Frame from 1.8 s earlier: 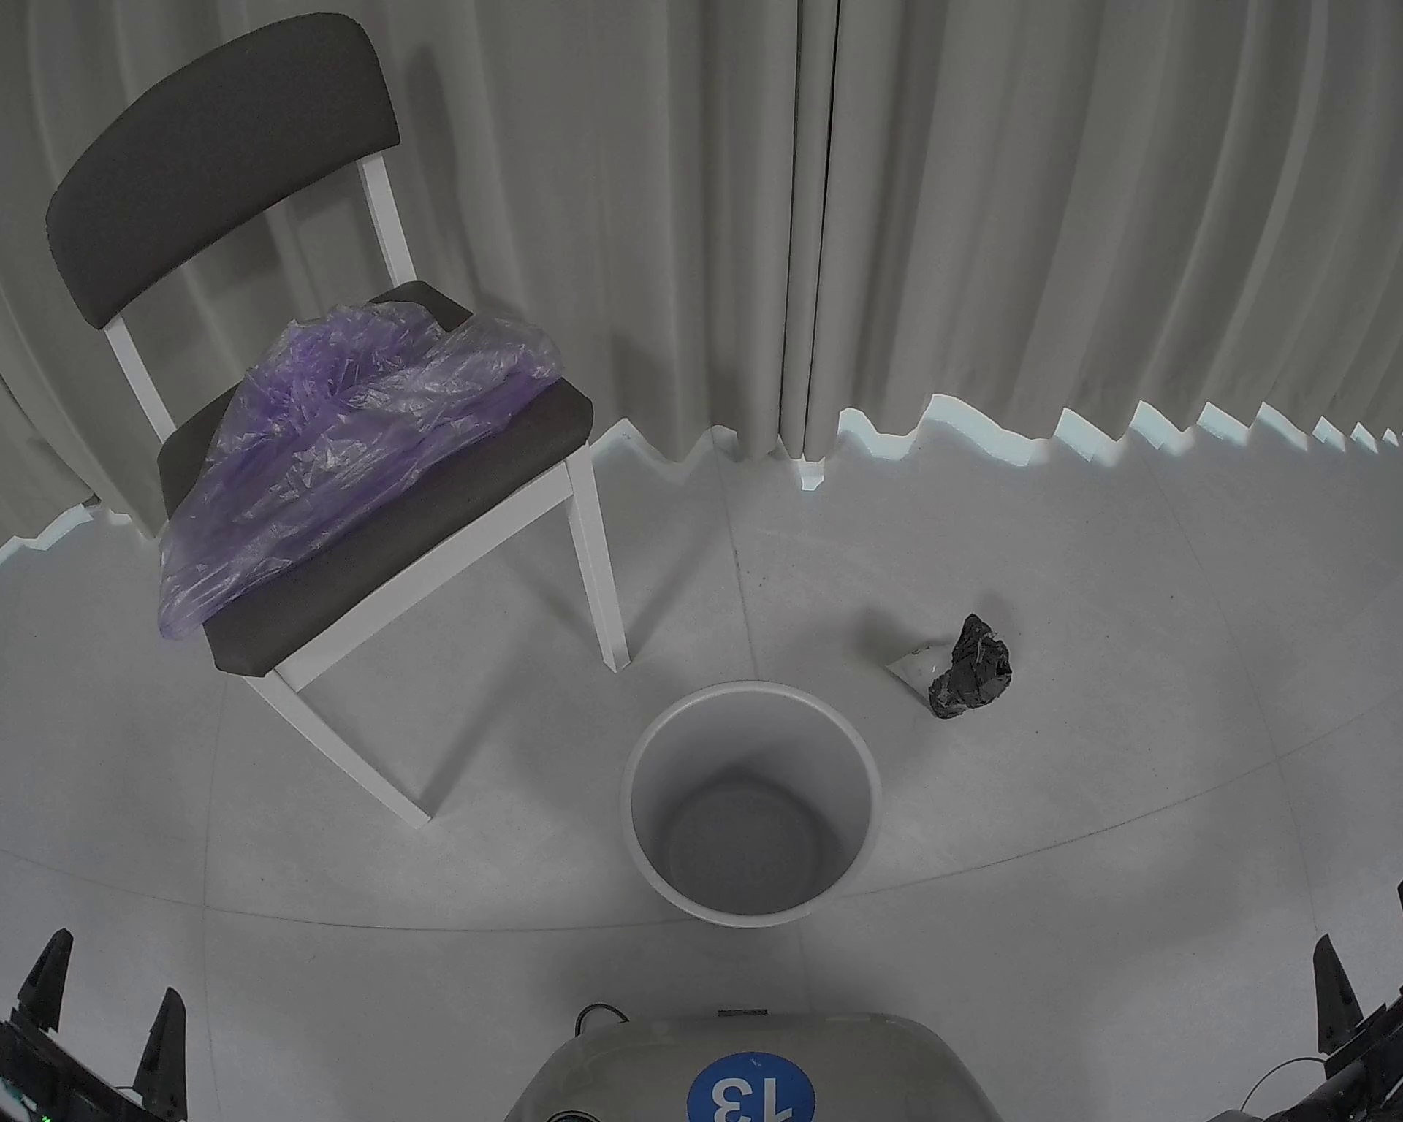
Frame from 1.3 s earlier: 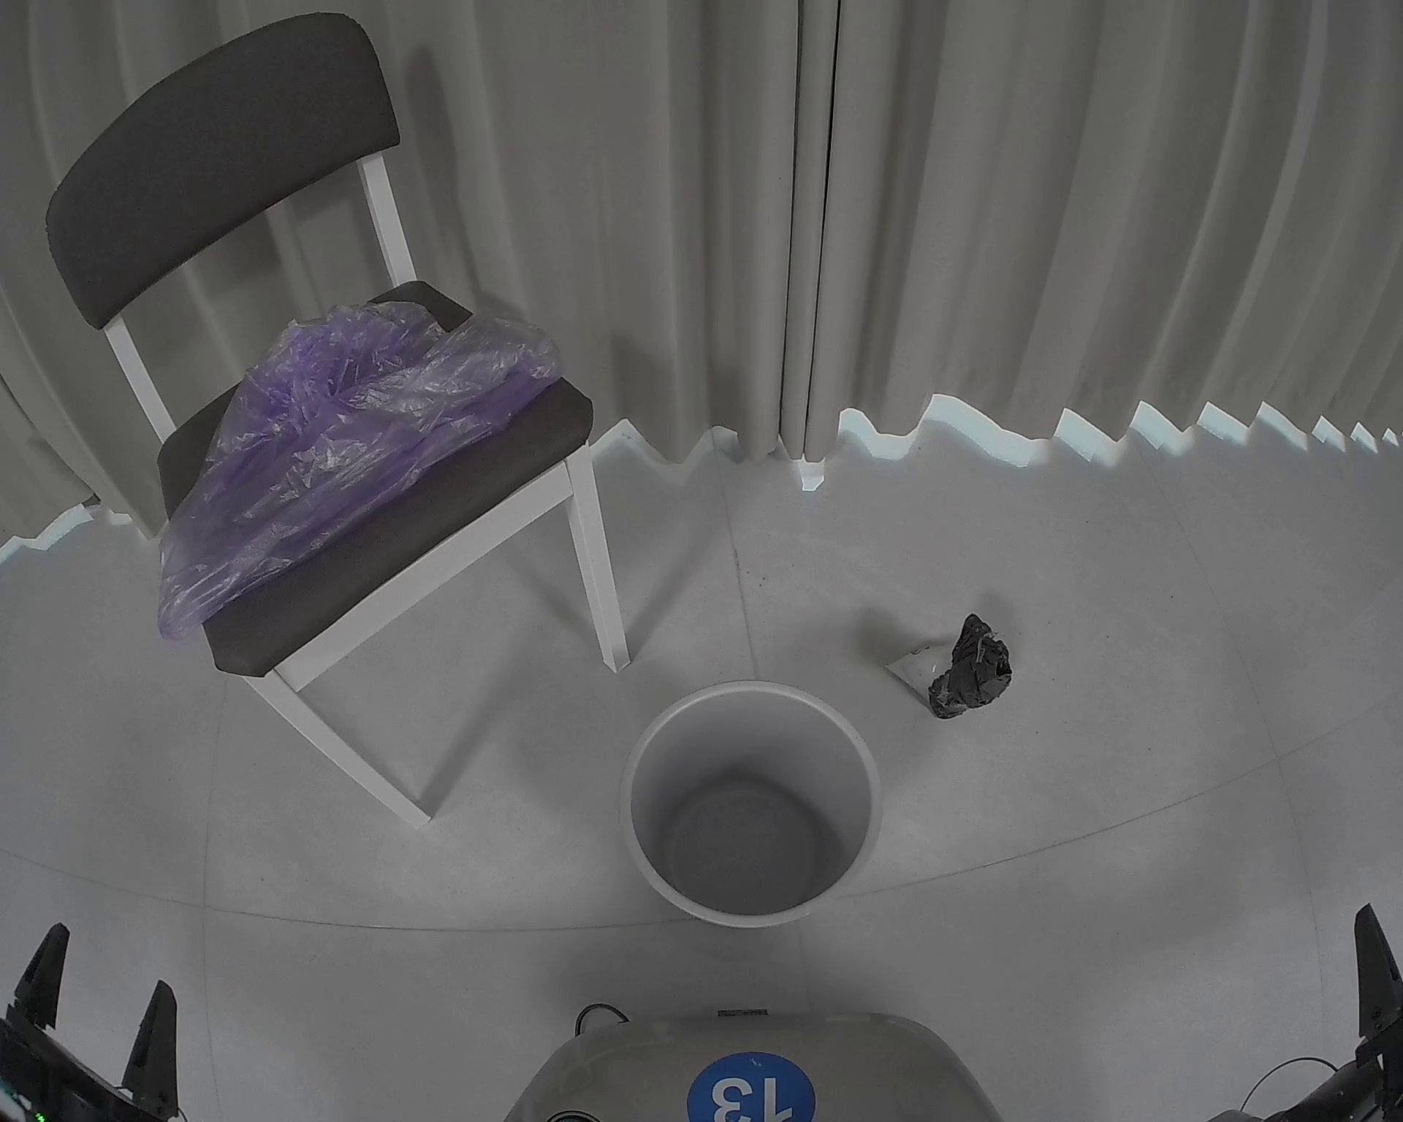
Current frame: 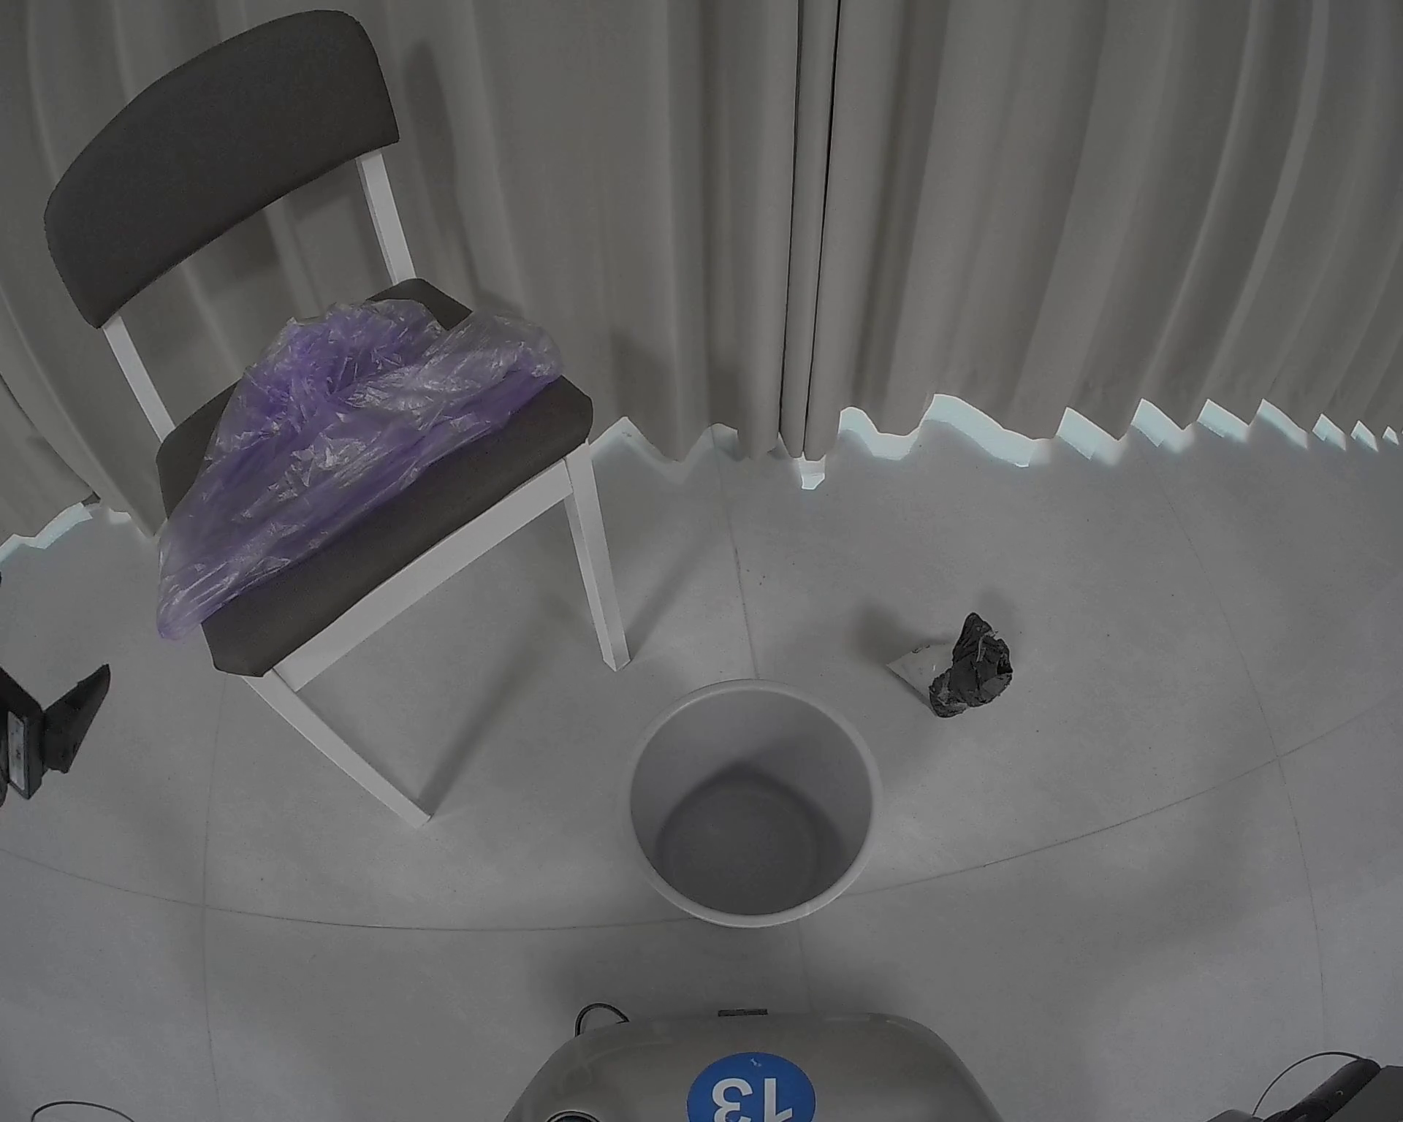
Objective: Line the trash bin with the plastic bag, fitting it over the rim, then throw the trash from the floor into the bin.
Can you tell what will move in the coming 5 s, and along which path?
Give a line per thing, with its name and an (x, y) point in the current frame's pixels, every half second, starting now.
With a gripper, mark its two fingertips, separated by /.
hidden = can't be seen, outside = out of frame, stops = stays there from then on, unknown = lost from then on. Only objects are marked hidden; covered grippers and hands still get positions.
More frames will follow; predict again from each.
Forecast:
robot's left gripper: (10, 589)/(111, 683) (80, 574)/(171, 656) (124, 568)/(207, 639) (118, 530)/(198, 593) (101, 508)/(182, 569) (110, 552)/(190, 616) (98, 553)/(177, 614) (82, 493)/(164, 543) (102, 501)/(185, 549) (129, 520)/(161, 538) (144, 522)/(148, 525)
robot's right gripper: outside outside outside stops

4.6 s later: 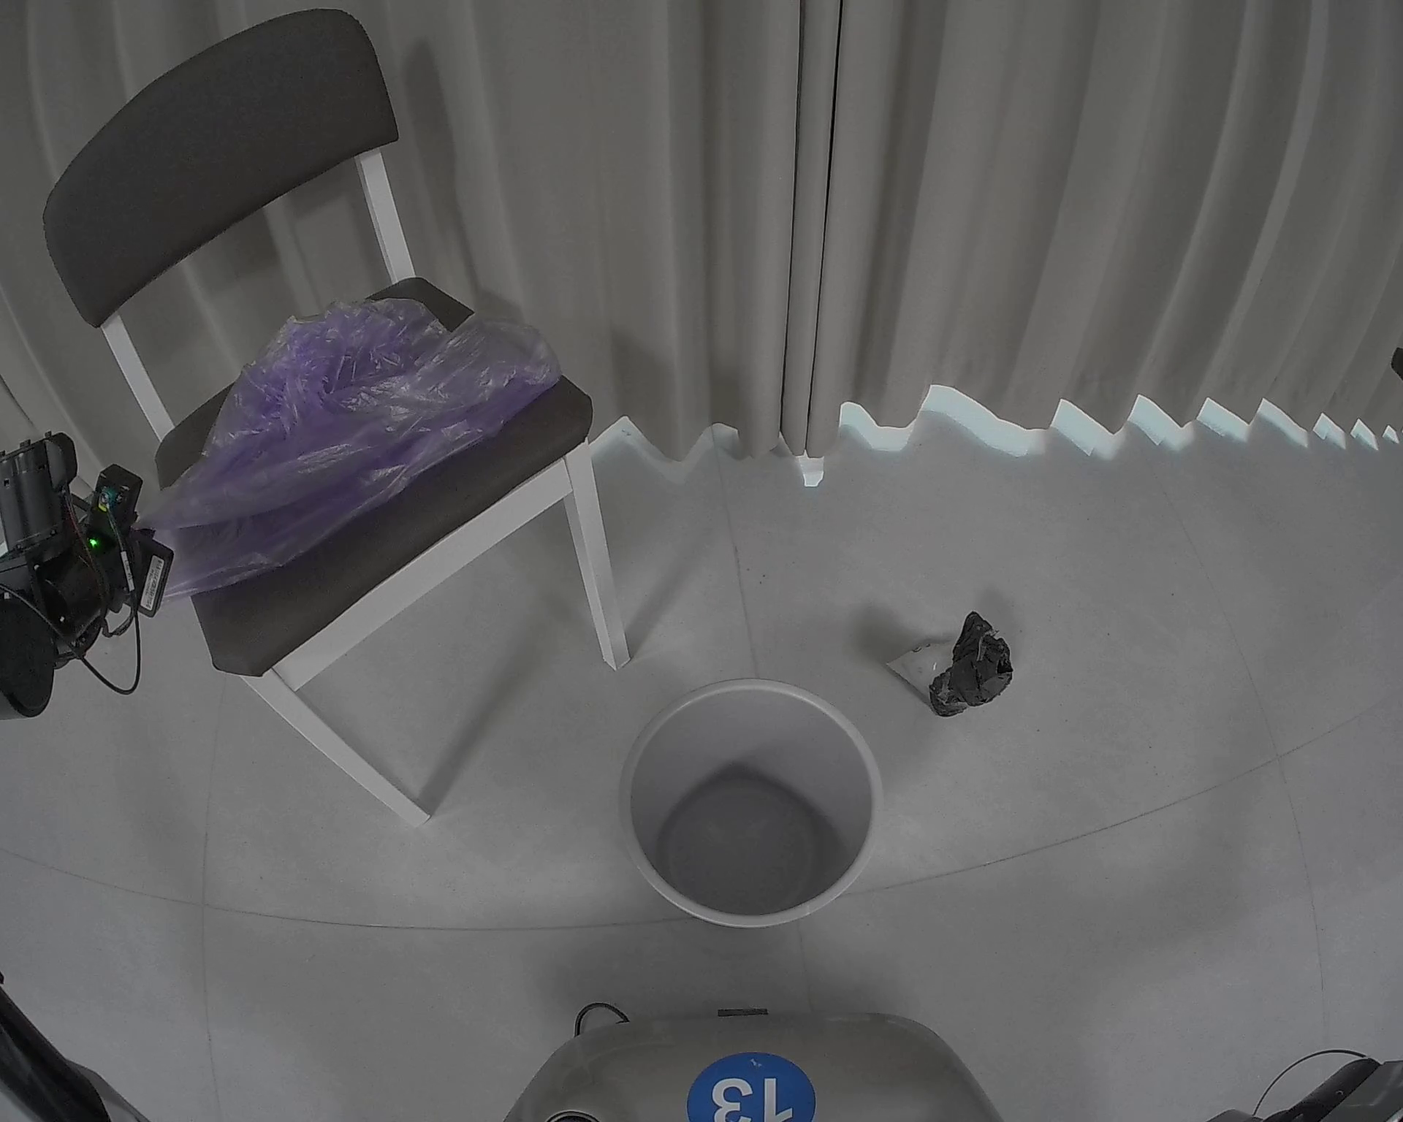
purple plastic bag: (340, 438) (341, 438) (341, 437) (341, 433) (349, 430) (362, 423) (386, 413) (413, 407) (432, 401) (445, 421) (452, 447)
robot's left gripper: (140, 526)/(148, 531) (145, 524)/(149, 526) (145, 518)/(149, 521) (144, 495)/(148, 497) (178, 483)/(183, 485) (211, 416)/(217, 418) (234, 338)/(240, 340) (253, 283)/(260, 283) (270, 247)/(277, 247) (254, 237)/(261, 237) (247, 229)/(254, 229)
robot's right gripper: (1395, 361)/outside (1395, 364)/outside (1383, 388)/outside (1361, 397)/(1402, 429) (1244, 462)/(1318, 468) (1139, 554)/(1224, 539) (1098, 591)/(1187, 569) (1060, 621)/(1150, 592) (943, 703)/(1048, 654) (863, 774)/(978, 707) (800, 736)/(927, 677)

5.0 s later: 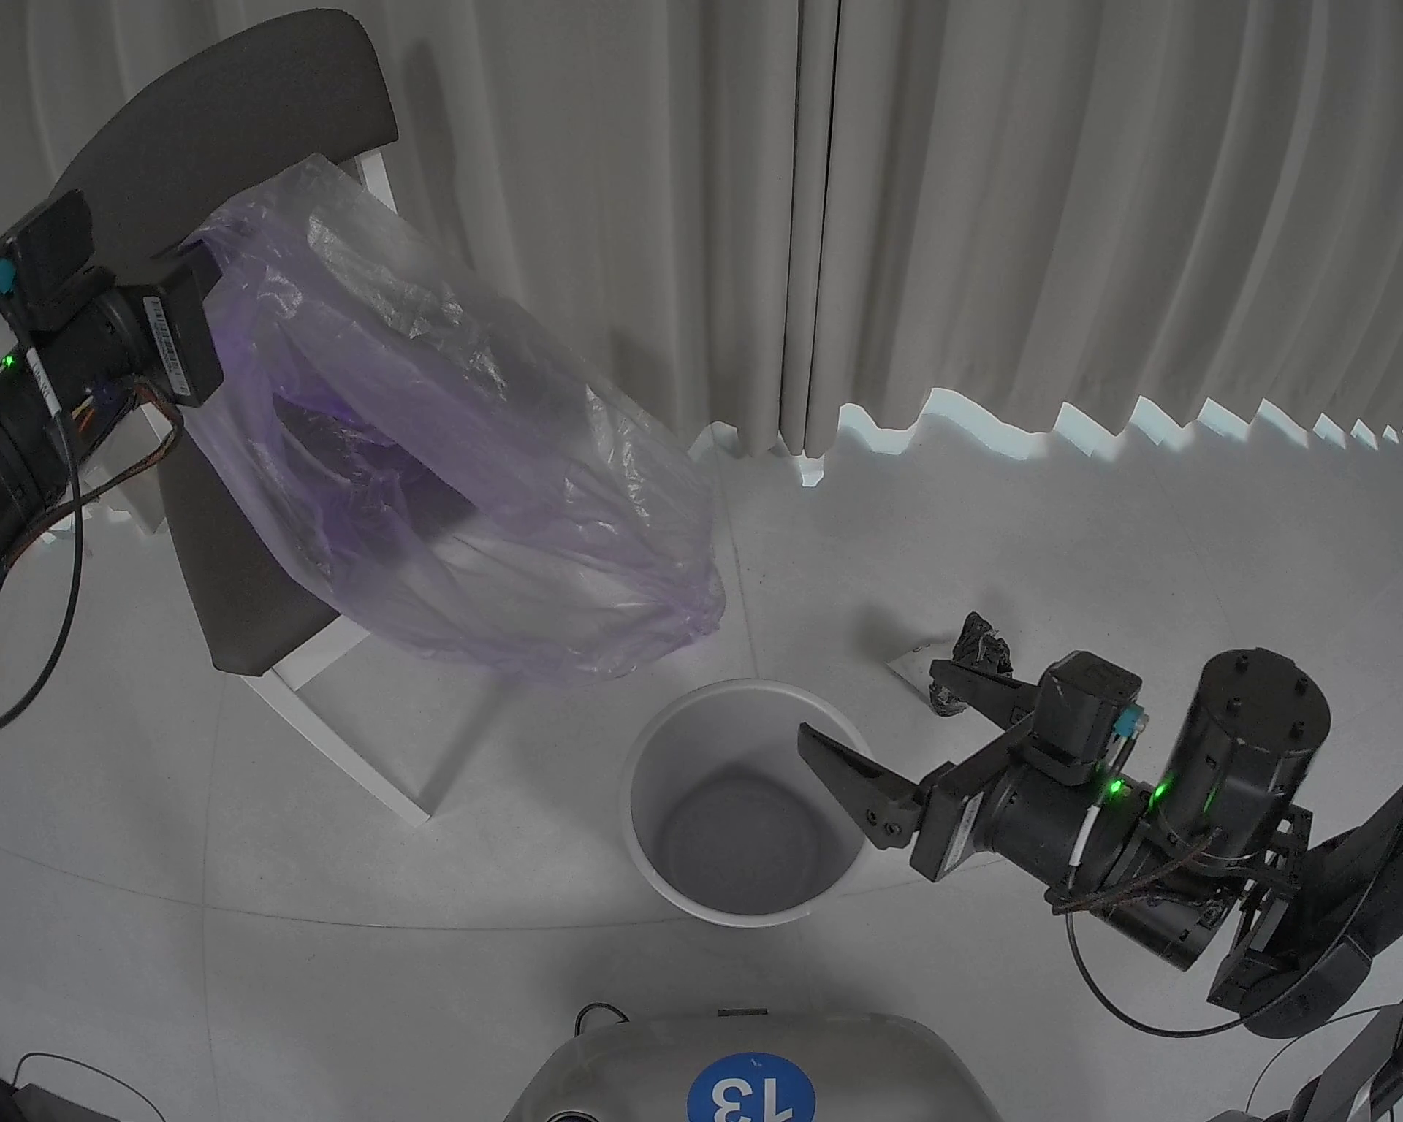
purple plastic bag: (452, 447) (427, 484) (403, 500) (399, 500) (395, 500) (388, 500) (384, 500) (386, 502) stops
robot's right gripper: (800, 736)/(927, 677) (687, 734)/(824, 681) (614, 767)/(748, 714) (609, 751)/(745, 710) (547, 748)/(687, 707) (528, 731)/(668, 696) (498, 758)/(637, 721) (501, 758)/(639, 724) (536, 719)/(676, 692) (541, 729)/(681, 700) (615, 726)/(622, 725)

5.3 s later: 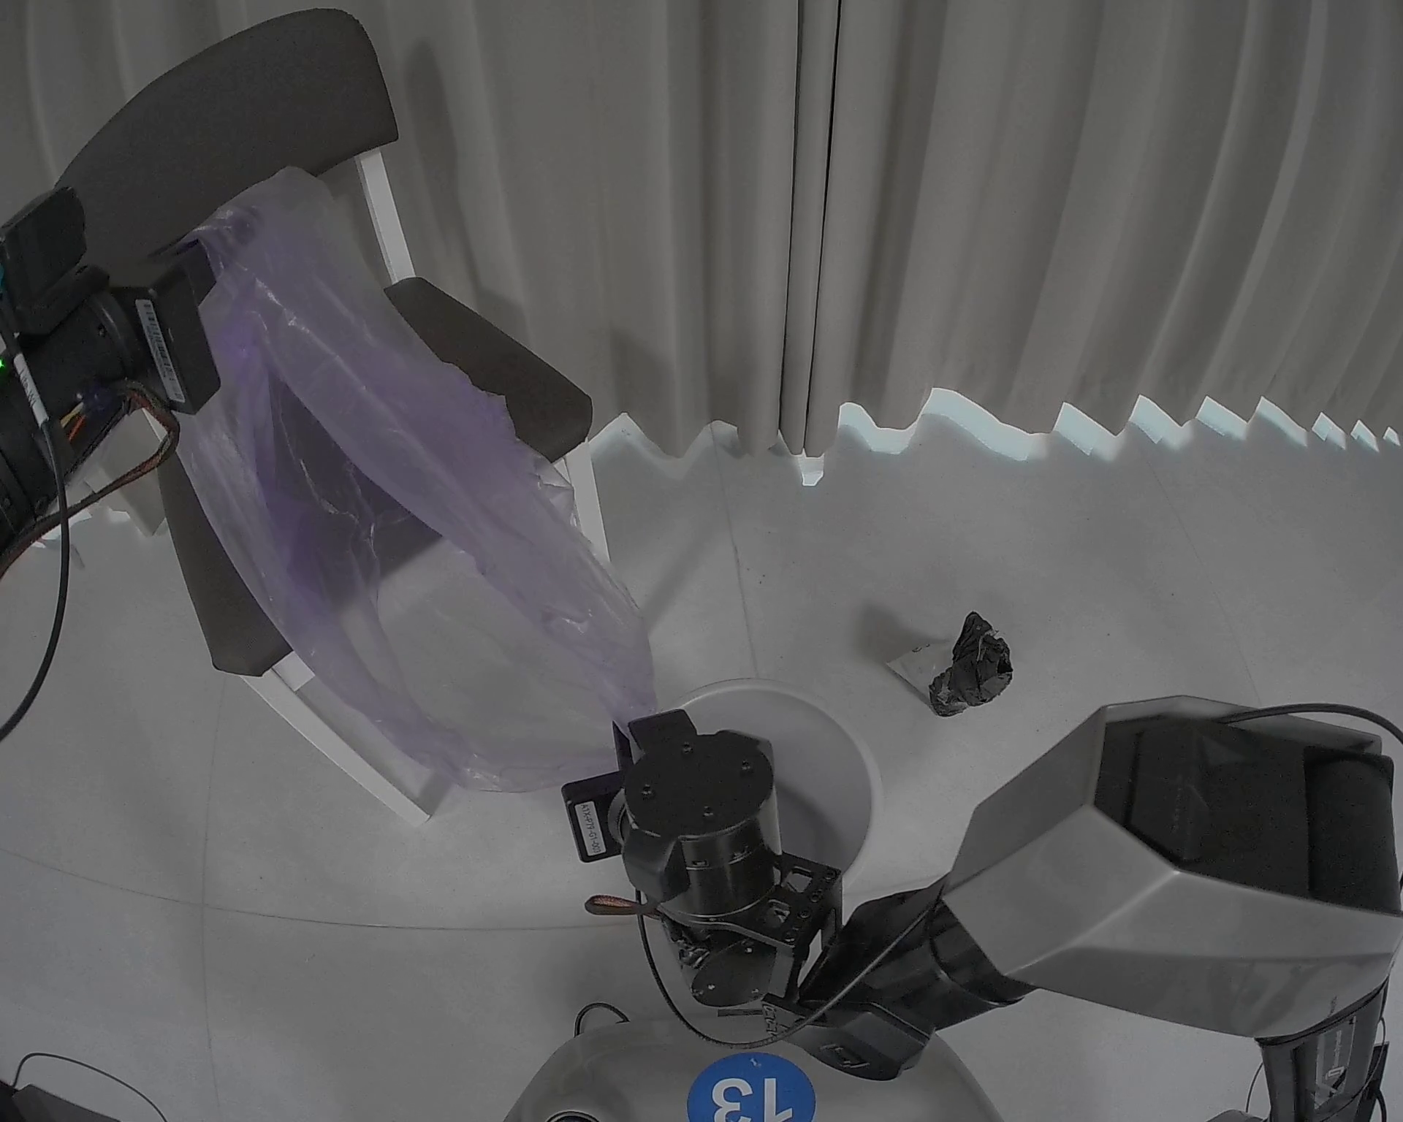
purple plastic bag: (401, 511) (423, 533) (516, 574) (609, 616) (688, 700) (751, 767) (775, 806) (775, 834) (783, 844) (774, 852) (758, 852)
robot's left gripper: (252, 225)/(259, 225) (253, 255)/(260, 256) (288, 303)/(295, 306) (356, 372)/(364, 376) (403, 481)/(410, 484) (417, 593)/(423, 595) (468, 637)/(475, 639) (517, 674)/(524, 677) (574, 696)/(581, 698) (581, 722)/(588, 724) (579, 728)/(585, 730)
robot's right gripper: (624, 729)/(631, 728) (653, 689)/(660, 688) (790, 681)/(798, 679) (957, 708)/(964, 706) (1039, 755)/(1045, 752) (1128, 734)/(1133, 732) (1125, 762)/(1130, 760) (1082, 791)/(1087, 789) (1039, 813)/(1044, 811) (1002, 816)/(1007, 815) (975, 813)/(980, 812)

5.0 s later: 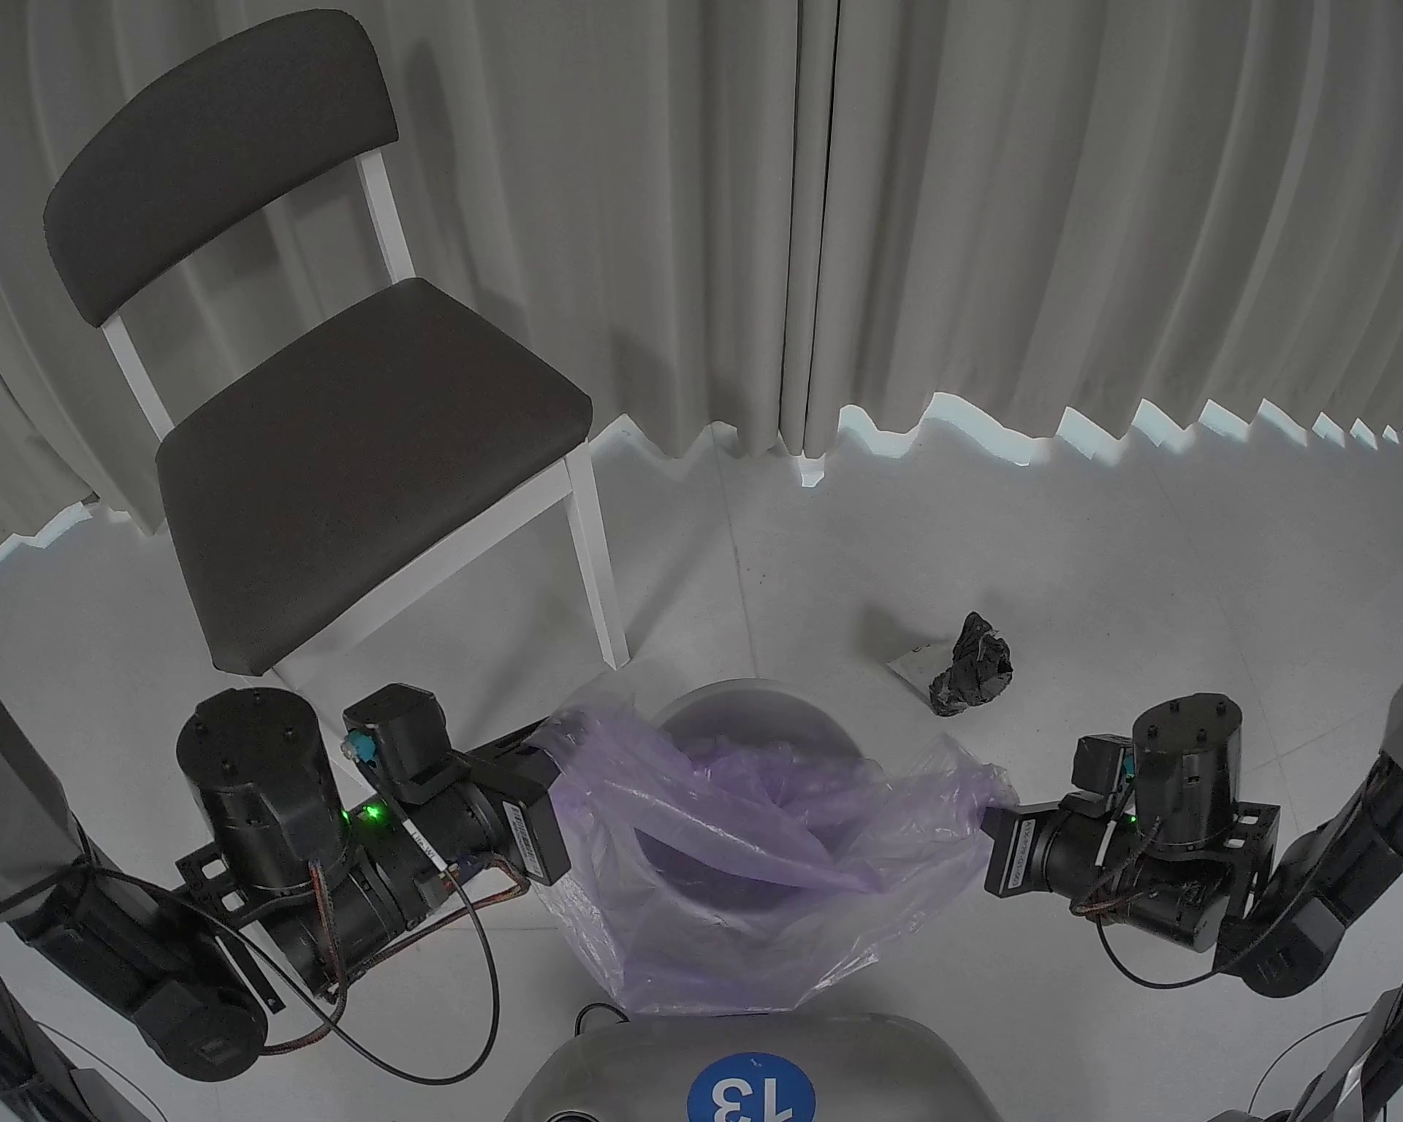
purple plastic bag: (758, 852) (766, 816) (767, 823) (754, 839) (726, 835) (702, 834) (707, 831) (742, 821) (774, 820) (766, 842) (763, 855)
robot's left gripper: (579, 728)/(585, 730) (587, 678)/(593, 679) (602, 699)/(608, 699) (605, 729)/(610, 730) (579, 693)/(584, 693) (577, 694)/(582, 694) (573, 684)/(578, 684) (582, 697)/(587, 697) (603, 743)/(608, 743) (587, 770)/(592, 770) (578, 777)/(583, 778)
robot's right gripper: (975, 813)/(980, 812) (990, 792)/(994, 793) (990, 791)/(994, 792) (965, 784)/(970, 785) (884, 784)/(889, 785) (821, 802)/(827, 803) (819, 829)/(824, 830) (949, 766)/(953, 767) (981, 761)/(985, 762) (973, 808)/(977, 808) (979, 833)/(984, 833)

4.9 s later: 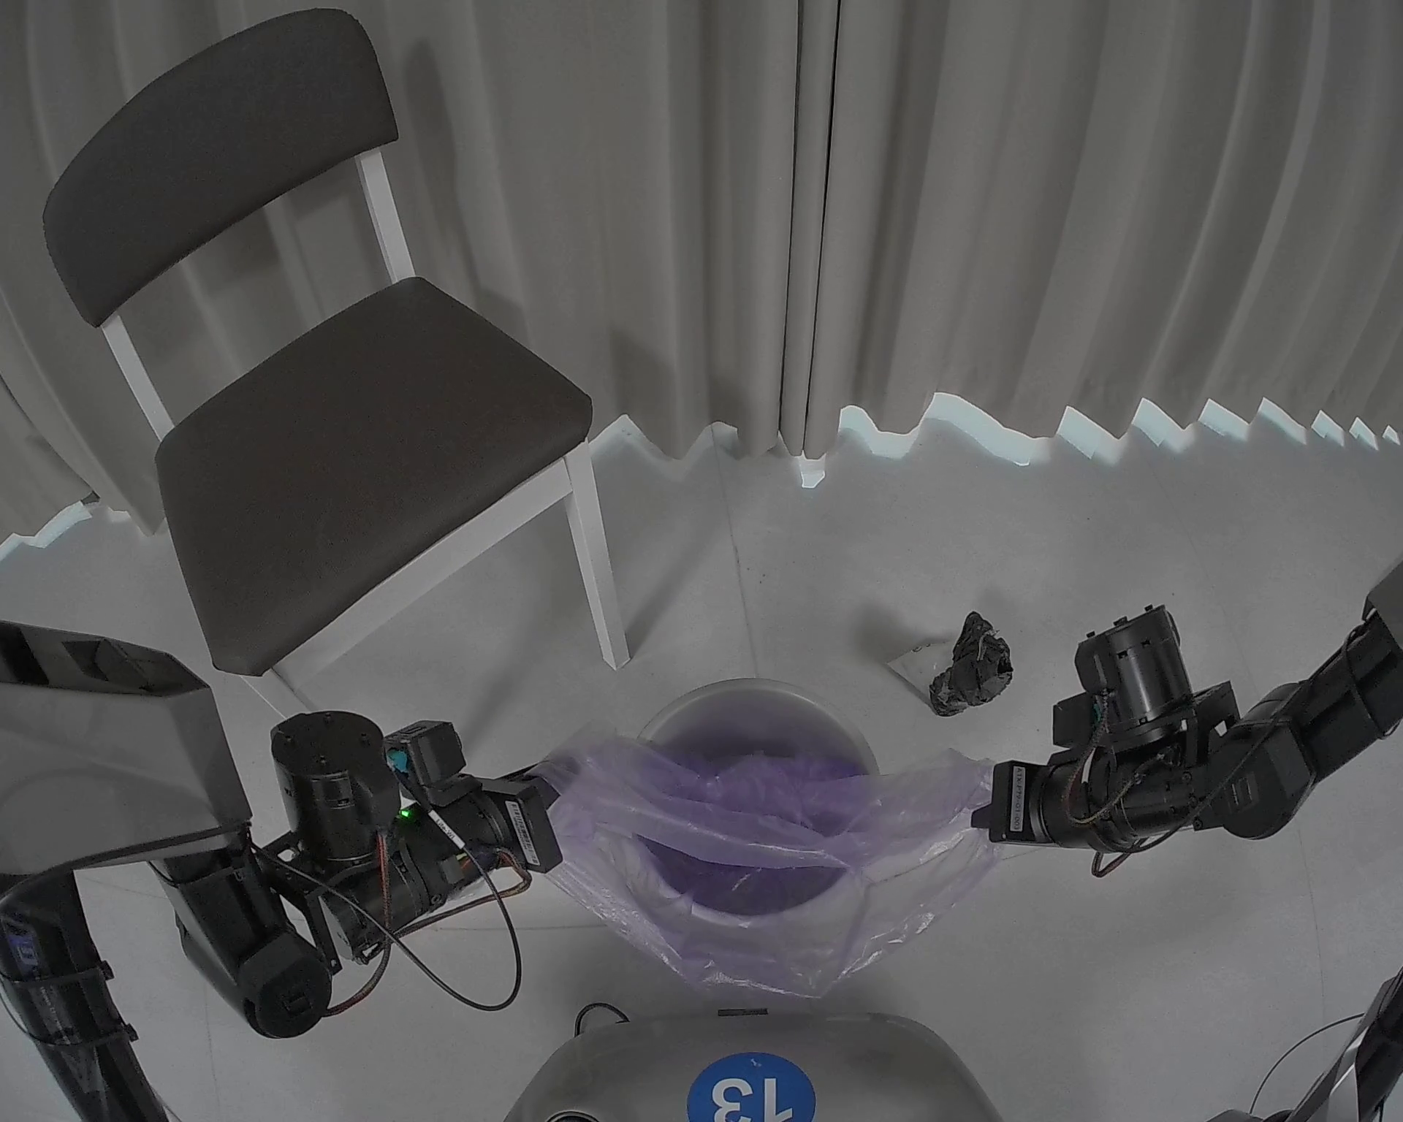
purple plastic bag: (761, 852) (769, 862) (773, 853) (789, 848) (791, 850) (793, 852) (790, 855) (780, 861) (778, 863) (773, 866) (768, 869)
robot's left gripper: (574, 771)/(579, 771) (595, 795)/(599, 796) (625, 816)/(630, 817) (631, 833)/(636, 834) (584, 795)/(588, 796) (648, 828)/(652, 828) (641, 822)/(645, 822) (620, 802)/(624, 802) stops
robot's right gripper: (976, 827)/(980, 828) (969, 836)/(974, 837) (955, 786)/(959, 787) (967, 801)/(971, 802) (935, 852)/(939, 853) (953, 797)/(957, 798) (932, 823)/(936, 824) (919, 837)/(923, 837) (930, 833)/(934, 834) (925, 841)/(929, 842) (914, 849)/(923, 850)

